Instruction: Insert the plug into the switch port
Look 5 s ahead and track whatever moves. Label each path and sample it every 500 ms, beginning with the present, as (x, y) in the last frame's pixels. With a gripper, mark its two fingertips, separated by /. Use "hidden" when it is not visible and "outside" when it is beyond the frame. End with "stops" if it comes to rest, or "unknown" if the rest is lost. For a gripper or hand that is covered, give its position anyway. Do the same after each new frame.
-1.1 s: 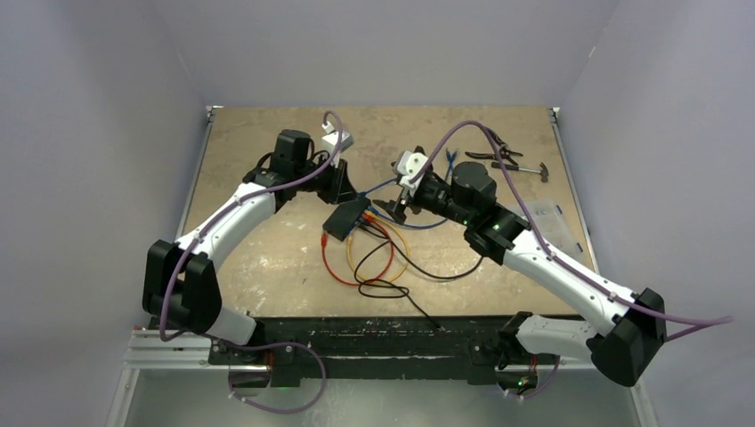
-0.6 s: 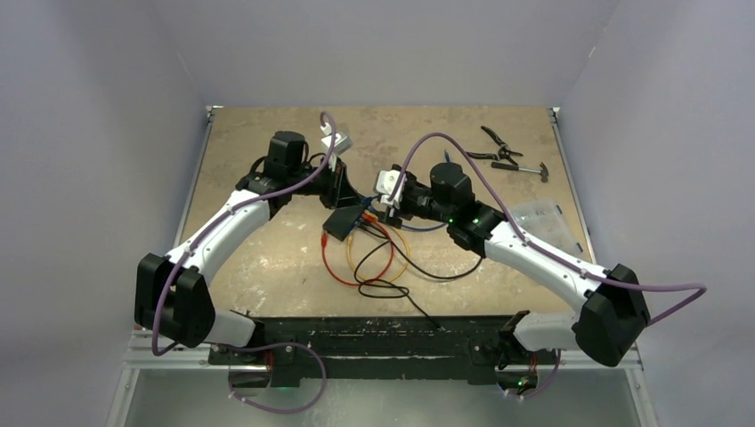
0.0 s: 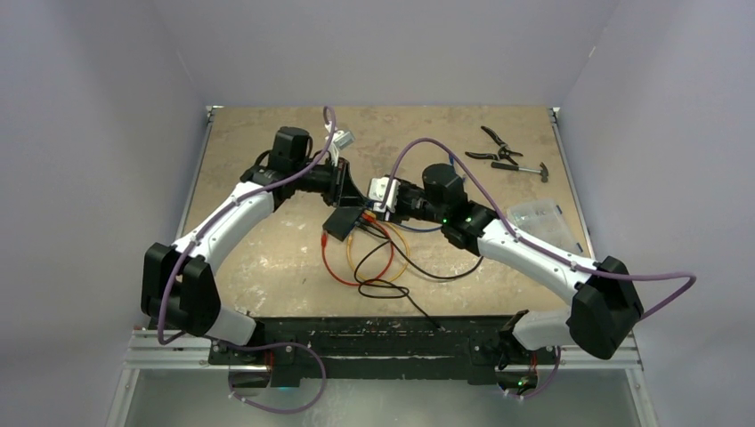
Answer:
blue cable: (418, 195) (419, 196) (420, 196) (421, 201) (425, 212) (426, 218) stops
blue cable: (427, 215) (427, 215) (427, 215) (427, 217) (427, 223) (427, 227) stops
robot's left gripper: (368, 203)/(369, 204) (368, 203)/(372, 205) (338, 175)/(360, 193) (308, 177)/(337, 184) (312, 202)/(335, 202) (323, 215)/(342, 214) (331, 220)/(348, 219) stops
robot's right gripper: (371, 205)/(374, 188) (373, 205)/(373, 204) (366, 201)/(366, 200) (359, 210)/(359, 210) (358, 232)/(359, 232) (370, 240)/(370, 239) (369, 240)/(369, 240) (357, 248)/(358, 247) (365, 239)/(366, 239) stops

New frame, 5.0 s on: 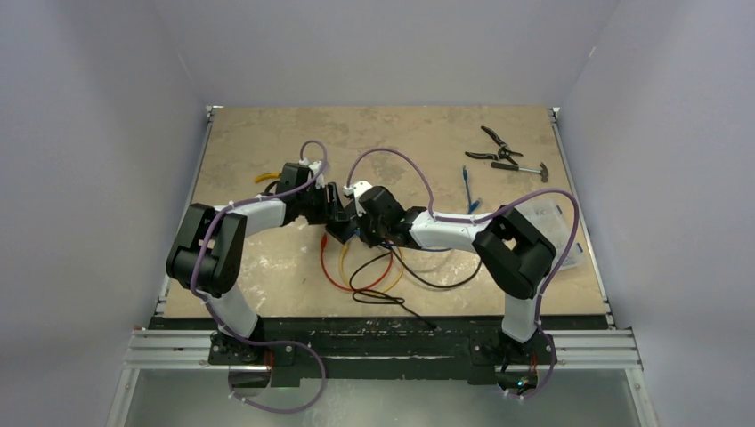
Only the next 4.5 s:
black network switch: (346, 222) (347, 221) (346, 219) (346, 222) (346, 221) (347, 220) (345, 206) (341, 179) stops
red cable: (356, 256) (357, 255) (360, 252) (361, 254) (361, 253) (362, 252) (359, 237) (352, 209) stops
yellow cable: (373, 258) (374, 257) (379, 254) (381, 254) (382, 253) (382, 252) (377, 238) (368, 213) stops
black cable: (407, 277) (407, 276) (409, 274) (413, 270) (413, 270) (413, 268) (409, 256) (400, 231) stops
blue cable: (428, 222) (429, 221) (433, 218) (433, 216) (433, 215) (433, 215) (430, 206) (423, 188) stops
blue cable: (427, 231) (427, 230) (428, 228) (428, 225) (428, 225) (428, 224) (425, 214) (417, 194) stops
robot's left gripper: (335, 220)/(349, 218) (337, 220)/(348, 217) (336, 221)/(346, 219) (335, 225)/(345, 223) (337, 224)/(348, 224) (340, 224)/(350, 224) (329, 215)/(345, 216) (303, 172)/(330, 173) (270, 173)/(306, 172) (197, 185)/(243, 171)
robot's right gripper: (364, 235)/(365, 234) (365, 233)/(365, 233) (365, 231)/(365, 230) (362, 232)/(362, 232) (362, 231)/(362, 231) (361, 231)/(362, 230) (358, 220)/(358, 219) (354, 183)/(359, 176) (382, 178)/(403, 161) (471, 159)/(516, 155)

